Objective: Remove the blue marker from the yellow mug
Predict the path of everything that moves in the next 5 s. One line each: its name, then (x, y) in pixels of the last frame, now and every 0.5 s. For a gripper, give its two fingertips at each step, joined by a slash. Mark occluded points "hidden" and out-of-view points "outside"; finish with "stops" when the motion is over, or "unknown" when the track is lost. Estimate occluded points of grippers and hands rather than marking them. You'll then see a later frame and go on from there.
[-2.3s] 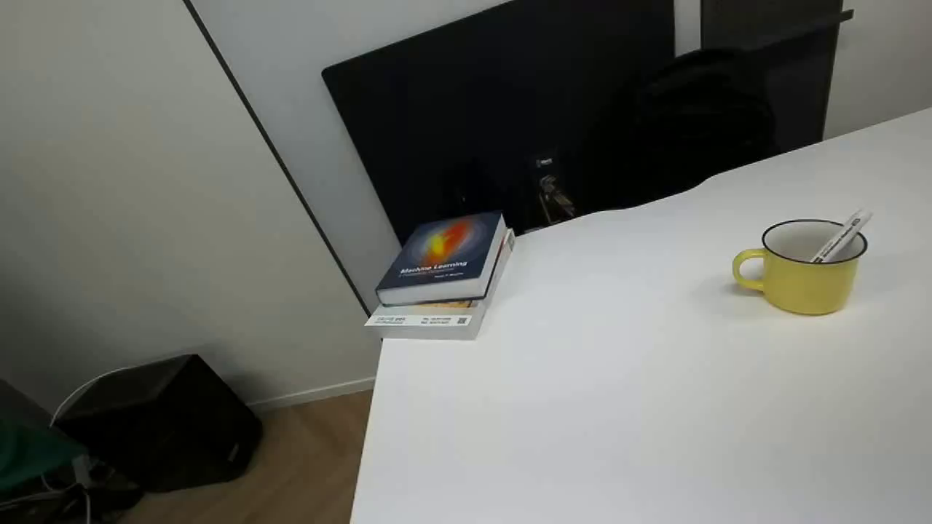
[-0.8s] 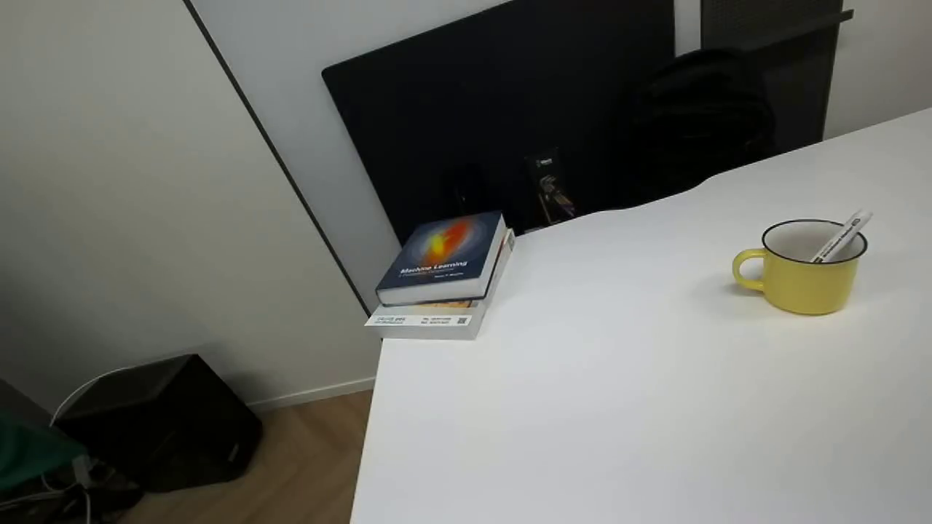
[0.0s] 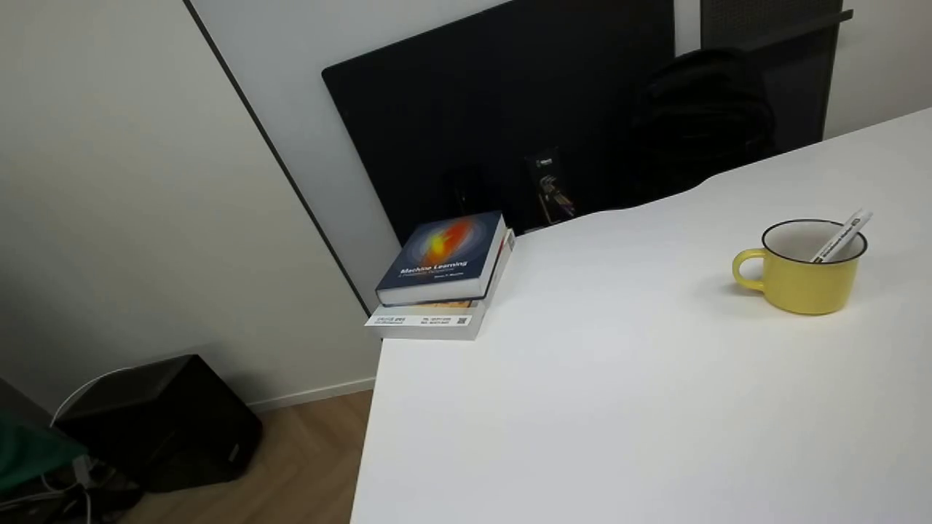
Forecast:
black robot gripper: outside outside outside outside outside outside outside outside (922, 138)/(931, 144) (866, 158)/(913, 165) (845, 167)/(901, 177)

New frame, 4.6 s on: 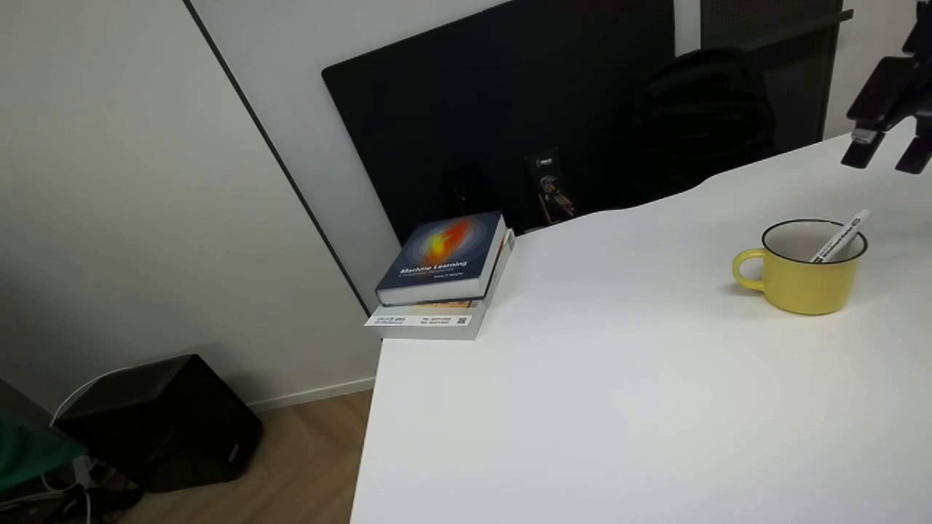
white marker with blue cap: (827, 252) (827, 252) (827, 252) (827, 252) (827, 252) (827, 252) (825, 252) (815, 242) (798, 207) (794, 180) hidden
black robot gripper: (853, 163)/(909, 170) (843, 168)/(900, 178) (840, 174)/(897, 189) (842, 184)/(902, 203) (840, 194)/(897, 215) (845, 208)/(885, 224) (853, 216)/(875, 225) (847, 205)/(865, 212) (829, 165)/(846, 171) (821, 135)/(839, 140) outside

